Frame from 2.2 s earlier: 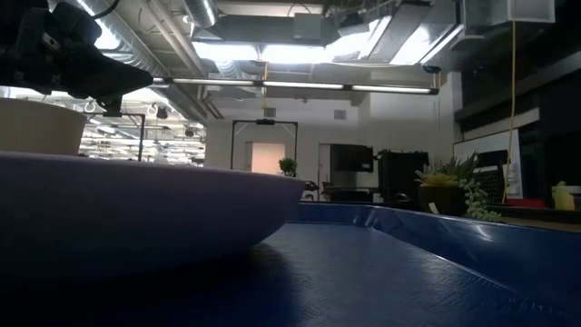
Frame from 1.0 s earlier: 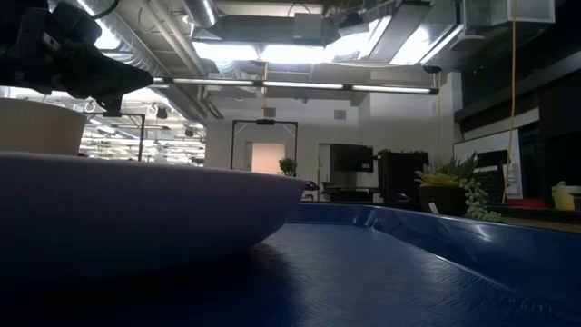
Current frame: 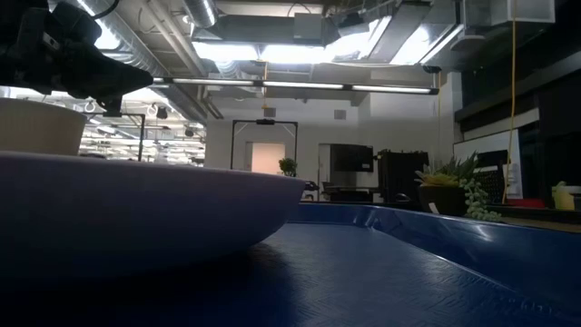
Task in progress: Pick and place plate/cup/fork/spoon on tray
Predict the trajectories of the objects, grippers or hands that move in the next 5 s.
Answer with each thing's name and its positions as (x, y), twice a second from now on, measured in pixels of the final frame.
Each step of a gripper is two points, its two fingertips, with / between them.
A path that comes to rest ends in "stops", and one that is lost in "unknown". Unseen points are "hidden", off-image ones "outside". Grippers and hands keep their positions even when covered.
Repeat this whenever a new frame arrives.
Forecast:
fork with peach handle: hidden hidden hidden (567, 202) (542, 147) (477, 141) (453, 198) (459, 236) (454, 242) (448, 248) (445, 252)
robot's right gripper: outside outside outside outside outside (384, 136)/(395, 142) (347, 174)/(360, 181) (370, 219)/(385, 226) (375, 221)/(403, 233) (386, 169)/(410, 177) outside

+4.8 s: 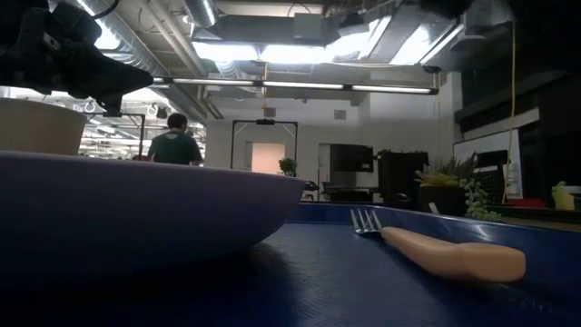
metal spoon: hidden hidden hidden hidden hidden hidden hidden (460, 137) (375, 140) (353, 184) (363, 223)
robot's right gripper: (527, 78)/(550, 82) outside outside outside outside outside outside (437, 132)/(437, 132) (320, 120)/(321, 120) (322, 174)/(324, 175) (349, 210)/(351, 210)

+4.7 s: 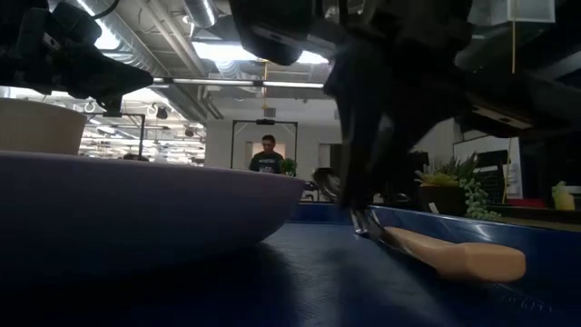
metal spoon: (361, 212) (365, 230) (362, 243) (365, 244) stops
robot's right gripper: (329, 203)/(331, 203) (342, 208)/(344, 209) (328, 234)/(333, 235) (334, 235)/(339, 236) (326, 233)/(343, 238) (330, 233)/(348, 238) (336, 183)/(354, 188) (336, 41)/(347, 47) outside/(304, 8) (306, 42)/(306, 51) (338, 57)/(335, 64)

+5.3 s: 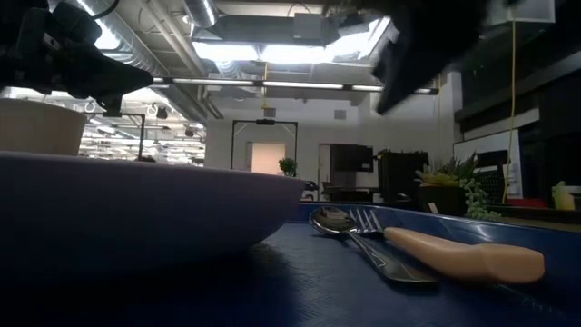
robot's right gripper: (370, 100)/(366, 105) (434, 112)/(427, 117) (439, 93)/(429, 99) (414, 107)/(406, 111) (412, 123)/(406, 126) (444, 123)/(435, 126) (453, 127)/(444, 130) (456, 77)/(447, 83) (477, 78)/(468, 84) (480, 75)/(472, 81) (484, 58)/(476, 65)

